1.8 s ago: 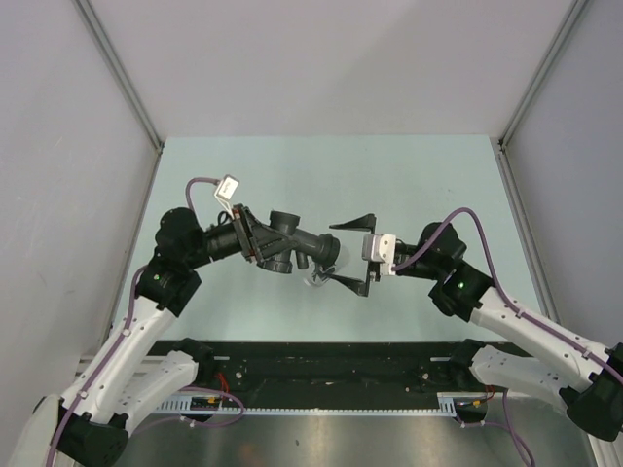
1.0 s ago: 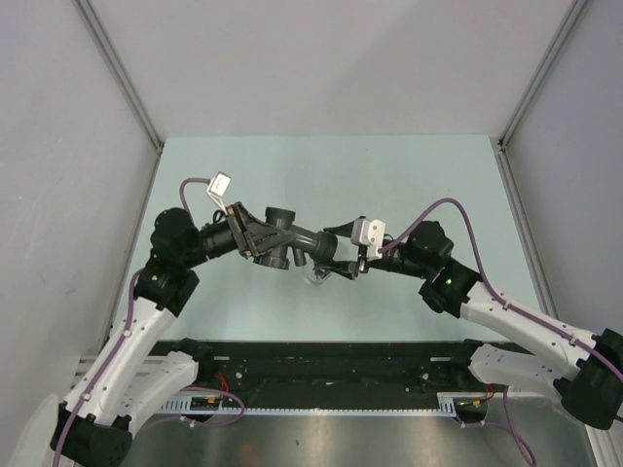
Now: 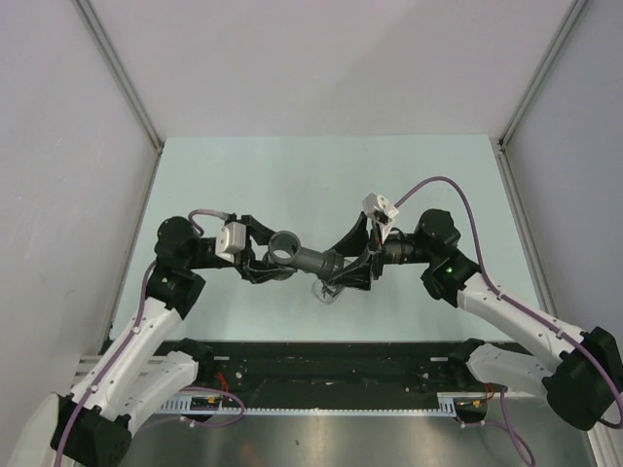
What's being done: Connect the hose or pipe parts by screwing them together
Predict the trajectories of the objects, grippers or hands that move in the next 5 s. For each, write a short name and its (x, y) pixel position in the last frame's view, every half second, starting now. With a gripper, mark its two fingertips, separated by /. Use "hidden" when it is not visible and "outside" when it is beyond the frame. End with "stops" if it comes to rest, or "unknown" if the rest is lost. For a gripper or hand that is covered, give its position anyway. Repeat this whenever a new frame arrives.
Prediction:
grey tee pipe fitting: (301, 258) (311, 236) (309, 234) (306, 232) (303, 231) (300, 233) (309, 234) (314, 228) (314, 219) (308, 220) (303, 223)
clear plastic elbow pipe: (334, 279) (344, 260) (345, 254) (345, 249) (343, 247) (340, 253) (342, 264) (350, 255) (354, 238) (351, 234) (349, 236)
robot's left gripper: (297, 242)/(298, 266) (273, 223)/(289, 261) (248, 213)/(269, 216) (265, 223)/(279, 207) (277, 230)/(287, 214) (288, 231)/(296, 224) (294, 222)/(301, 234) (280, 203)/(297, 232) (275, 208)/(284, 207) (287, 232)/(290, 215) (288, 238)/(292, 219)
robot's right gripper: (326, 280)/(324, 257) (333, 263)/(338, 236) (337, 250)/(348, 221) (334, 251)/(341, 224) (324, 256)/(328, 229) (321, 258)/(326, 231) (329, 261)/(334, 235) (336, 256)/(340, 232) (337, 243)/(347, 216) (334, 240)/(338, 217) (332, 240)/(335, 217)

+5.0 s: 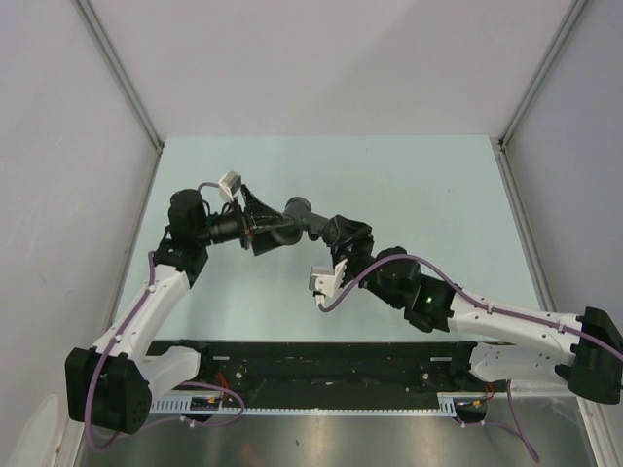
grey tee pipe fitting: (303, 223) (302, 227) (302, 223) (309, 222) (317, 221) (309, 231) (305, 238) (314, 248) (314, 240) (313, 215) (304, 218)
clear plastic elbow pipe: (349, 236) (347, 240) (347, 237) (351, 241) (355, 245) (350, 247) (346, 254) (343, 270) (348, 260) (354, 233) (352, 236)
robot's left gripper: (288, 238)/(292, 220) (289, 239)/(292, 220) (288, 232)/(291, 222) (285, 231)/(293, 244) (270, 206)/(287, 220) (288, 212)/(297, 212) (294, 220)/(299, 219) (303, 229)/(310, 249) (287, 206)/(304, 231) (269, 206)/(282, 204) (279, 216)/(287, 206)
robot's right gripper: (331, 241)/(334, 219) (330, 245)/(332, 223) (328, 244)/(333, 220) (327, 248)/(334, 220) (339, 245)/(348, 217) (334, 251)/(340, 223) (329, 255)/(335, 227) (338, 270)/(338, 244) (341, 259)/(347, 233) (337, 238)/(345, 211) (330, 240)/(335, 217)

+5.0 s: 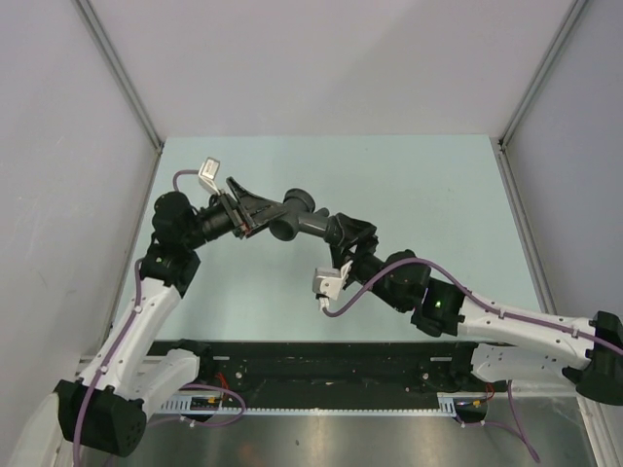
grey tee pipe fitting: (305, 218) (296, 225) (300, 230) (307, 233) (315, 233) (315, 213) (302, 219) (294, 221) (301, 223) (307, 234) (312, 222)
clear plastic elbow pipe: (352, 235) (345, 240) (343, 245) (341, 255) (342, 261) (351, 231) (346, 232) (337, 234) (341, 240) (344, 259) (348, 244)
robot's left gripper: (279, 216)/(287, 206) (287, 224)/(291, 214) (289, 226)/(293, 224) (301, 228)/(306, 241) (287, 211)/(304, 240) (264, 184)/(276, 188) (280, 216)/(285, 199) (283, 223)/(287, 208) (281, 225)/(288, 227) (274, 225)/(291, 245) (267, 208)/(280, 212)
robot's right gripper: (331, 239)/(336, 216) (324, 244)/(327, 222) (324, 253)/(330, 227) (331, 266)/(335, 239) (335, 264)/(340, 238) (335, 238)/(345, 212) (329, 236)/(334, 214) (322, 235)/(325, 215) (321, 242)/(330, 217) (329, 256)/(335, 229) (335, 244)/(345, 218)

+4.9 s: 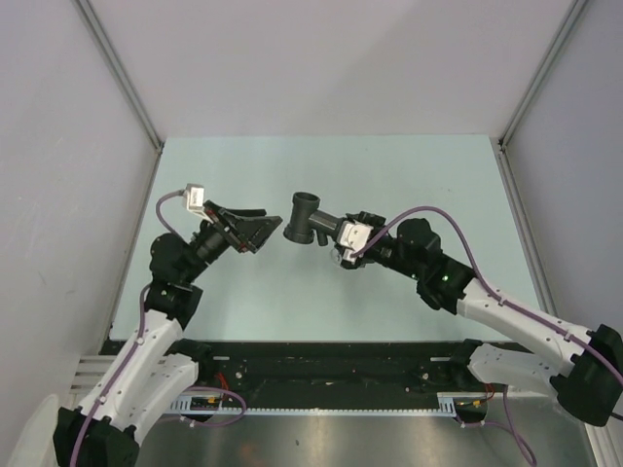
grey tee pipe fitting: (312, 221) (307, 231) (307, 235) (305, 236) (311, 238) (305, 234) (300, 230) (300, 230) (309, 234) (315, 228) (309, 226)
clear plastic elbow pipe: (349, 244) (348, 242) (347, 244) (345, 249) (350, 261) (346, 255) (342, 248) (342, 249) (346, 260) (354, 252) (349, 245)
robot's left gripper: (265, 210)/(279, 215) (287, 226)/(292, 213) (285, 220)/(287, 218) (284, 226)/(287, 228) (283, 230)/(293, 241) (261, 203)/(278, 209) (281, 221)/(289, 221) (292, 227)/(295, 226) (294, 224)/(301, 238) (287, 219)/(302, 238) (268, 211)/(285, 219)
robot's right gripper: (336, 243)/(345, 217) (332, 249)/(337, 224) (334, 251)/(336, 227) (329, 256)/(335, 230) (338, 256)/(343, 230) (341, 247)/(348, 220) (327, 253)/(332, 225) (323, 253)/(329, 224) (329, 257)/(335, 229) (335, 257)/(340, 229) (334, 250)/(341, 223)

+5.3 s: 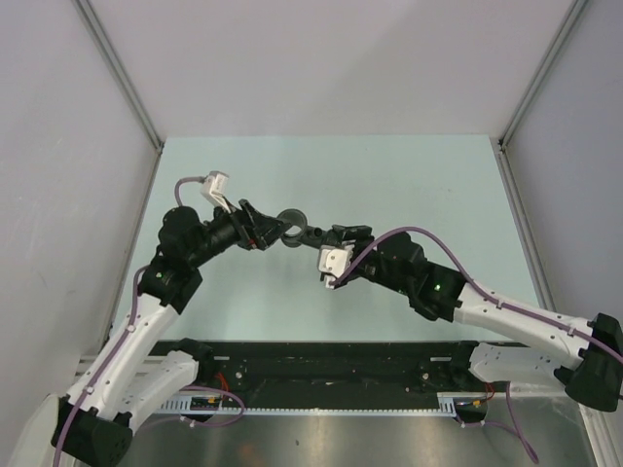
grey tee pipe fitting: (303, 231) (299, 233) (303, 234) (306, 234) (321, 226) (310, 240) (308, 236) (303, 237) (312, 230) (307, 239) (303, 240)
clear plastic elbow pipe: (343, 244) (339, 246) (350, 248) (355, 248) (369, 240) (356, 254) (355, 251) (350, 255) (356, 250) stops
robot's left gripper: (271, 217)/(290, 221) (279, 220)/(284, 220) (282, 225)/(282, 225) (281, 226)/(284, 228) (270, 203)/(287, 217) (285, 225)/(295, 230) (291, 234)/(300, 236) (293, 232)/(298, 238) (290, 225)/(301, 241) (270, 208)/(284, 219) (279, 222)/(288, 224)
robot's right gripper: (327, 255)/(332, 228) (322, 258)/(327, 231) (328, 250)/(336, 224) (331, 243)/(338, 222) (343, 246)/(351, 218) (333, 259)/(338, 231) (329, 256)/(336, 228) (327, 253)/(336, 223) (333, 250)/(339, 227) (337, 254)/(344, 225) (329, 261)/(329, 240)

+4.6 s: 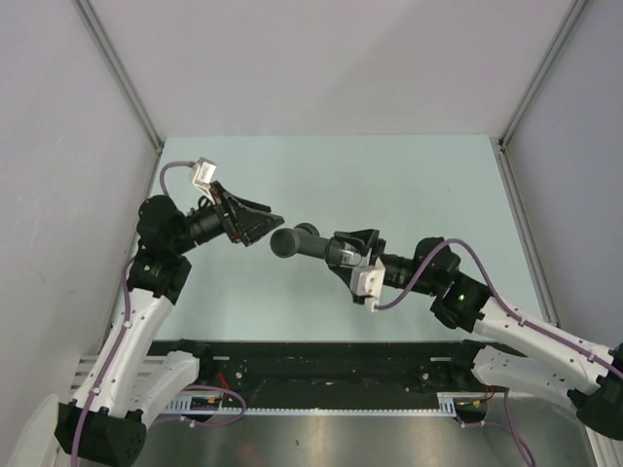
grey tee pipe fitting: (304, 243) (303, 238) (299, 237) (298, 234) (308, 230) (315, 228) (311, 221) (311, 214) (310, 220) (300, 228) (295, 231)
clear plastic elbow pipe: (352, 256) (354, 249) (349, 249) (341, 254) (343, 263) (356, 254) (355, 243) (362, 235) (362, 238) (353, 243) (349, 244)
robot's left gripper: (270, 208)/(283, 217) (281, 225)/(289, 226) (290, 234)/(294, 228) (287, 226)/(290, 226) (291, 221)/(297, 233) (278, 208)/(287, 228) (275, 211)/(283, 208) (278, 219)/(281, 205) (274, 212)/(277, 195) (287, 220)/(290, 200) (291, 221)/(293, 214)
robot's right gripper: (330, 263)/(334, 235) (329, 261)/(327, 242) (322, 261)/(319, 245) (319, 259)/(324, 234) (327, 257)/(333, 232) (339, 252)/(346, 226) (334, 245)/(342, 219) (335, 238)/(340, 218) (335, 244)/(338, 225) (324, 250)/(326, 233) (321, 251)/(326, 231)

